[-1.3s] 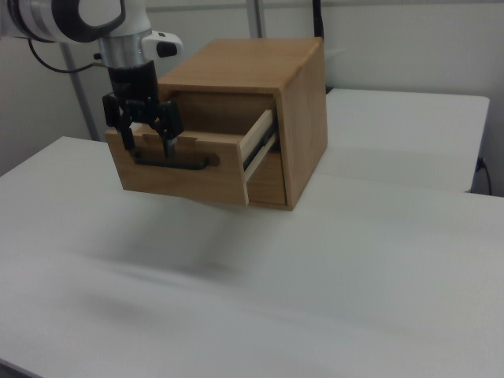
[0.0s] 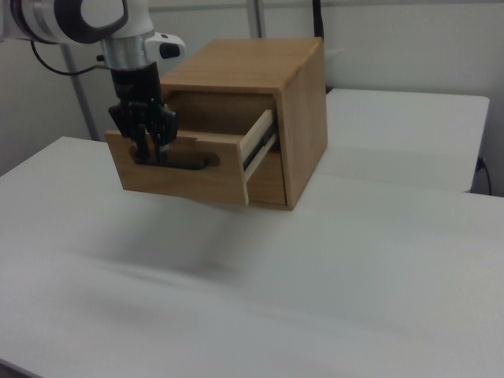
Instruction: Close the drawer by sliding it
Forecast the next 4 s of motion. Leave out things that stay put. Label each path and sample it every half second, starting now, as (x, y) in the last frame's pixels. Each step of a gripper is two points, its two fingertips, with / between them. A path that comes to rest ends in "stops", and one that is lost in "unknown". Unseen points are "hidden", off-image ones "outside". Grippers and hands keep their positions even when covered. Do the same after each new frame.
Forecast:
wooden drawer with black handle: (198, 147) (198, 147) (202, 143) (212, 132) (223, 121) (229, 116) (233, 112) stops
gripper: (164, 161)/(146, 158) (158, 163)/(158, 163) (172, 172)/(172, 172) (189, 158)/(189, 158) (200, 143)/(200, 143) (210, 131)/(209, 131) (212, 124)/(212, 124) (214, 123)/(214, 123) (198, 139)/(194, 138)

